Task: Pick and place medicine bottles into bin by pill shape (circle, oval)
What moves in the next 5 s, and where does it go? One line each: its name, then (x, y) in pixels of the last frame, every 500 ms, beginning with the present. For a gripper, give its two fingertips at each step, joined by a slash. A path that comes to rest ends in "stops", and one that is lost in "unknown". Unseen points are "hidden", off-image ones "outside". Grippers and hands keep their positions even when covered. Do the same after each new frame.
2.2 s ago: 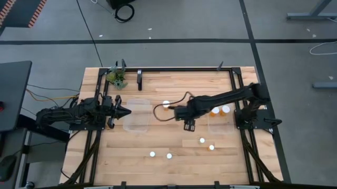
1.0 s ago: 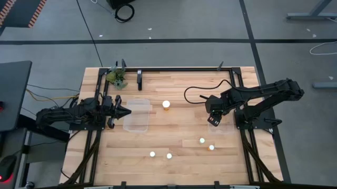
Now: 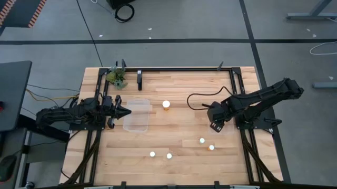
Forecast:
robot's right gripper: (217, 123)/(222, 117) (221, 128)/(225, 123) (220, 128)/(224, 122) (220, 128)/(225, 122) (220, 128)/(225, 122) (219, 126)/(224, 120) (218, 124)/(223, 118) (218, 123)/(223, 116) (217, 122)/(222, 116) (215, 120)/(220, 115) (206, 121)/(211, 114)

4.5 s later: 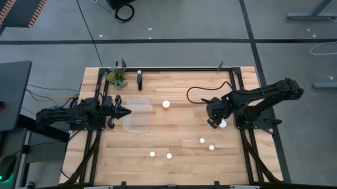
robot's right gripper: (215, 120)/(220, 115) (206, 121)/(211, 114) (191, 115)/(195, 108) (179, 111)/(182, 103) (167, 107)/(169, 99) (160, 107)/(161, 99) (163, 108)/(164, 100) (166, 109)/(166, 102) (167, 106)/(167, 100) (171, 105)/(172, 98) (177, 111)/(179, 105)

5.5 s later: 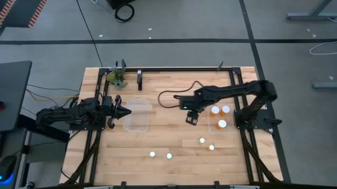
robot's left gripper: (131, 112)/(130, 113) (131, 112)/(130, 113) (131, 112)/(130, 112) (131, 112)/(130, 113) (131, 112)/(130, 113) (131, 112)/(130, 112) (131, 112)/(130, 112) (130, 111)/(130, 112) (129, 110)/(128, 111) (131, 115)/(131, 116) (133, 126)/(132, 128)
robot's right gripper: (191, 115)/(193, 108) (209, 117)/(213, 111) (212, 122)/(216, 117) (212, 124)/(216, 119) (212, 125)/(216, 118) (211, 122)/(215, 116) (206, 118)/(211, 111) (192, 120)/(195, 111) (181, 126)/(183, 117) (175, 131)/(177, 122) (175, 130)/(177, 122)

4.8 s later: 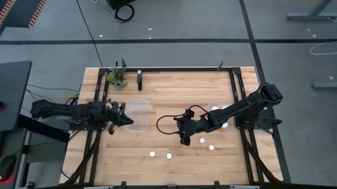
robot's left gripper: (133, 122)/(132, 124) (133, 131)/(132, 133) (133, 139)/(132, 142) (135, 142)/(134, 145) (134, 144)/(133, 146) (132, 146)/(131, 148) (131, 146)/(130, 149) (131, 146)/(130, 149) (131, 146)/(130, 149) (132, 148)/(131, 151) (134, 148)/(133, 150)

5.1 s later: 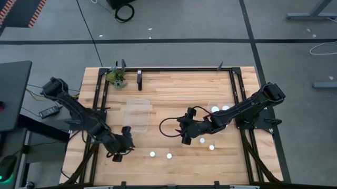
robot's left gripper: (134, 148)/(134, 151) (140, 147)/(139, 152) (142, 150)/(141, 157) (142, 151)/(141, 158) (143, 150)/(141, 158) (147, 150)/(146, 158) (147, 149)/(147, 157) (148, 149)/(148, 157) (151, 151)/(151, 159) stops

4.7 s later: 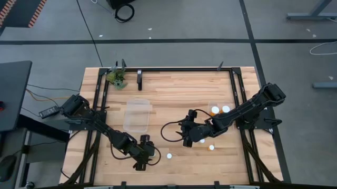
small pill bottle with white cap: (153, 154) (153, 154) (153, 154) (153, 154) (153, 154) (151, 151) (150, 147) (150, 140) (150, 130) (147, 119) hidden
robot's left gripper: (153, 152)/(152, 160) (154, 151)/(153, 159) (154, 152)/(153, 157) (154, 152)/(153, 157) (154, 153)/(153, 157) (152, 150)/(152, 155) (151, 145)/(150, 149) (151, 137)/(150, 142) (151, 126)/(151, 131) (147, 117)/(148, 121) (143, 109)/(144, 113)

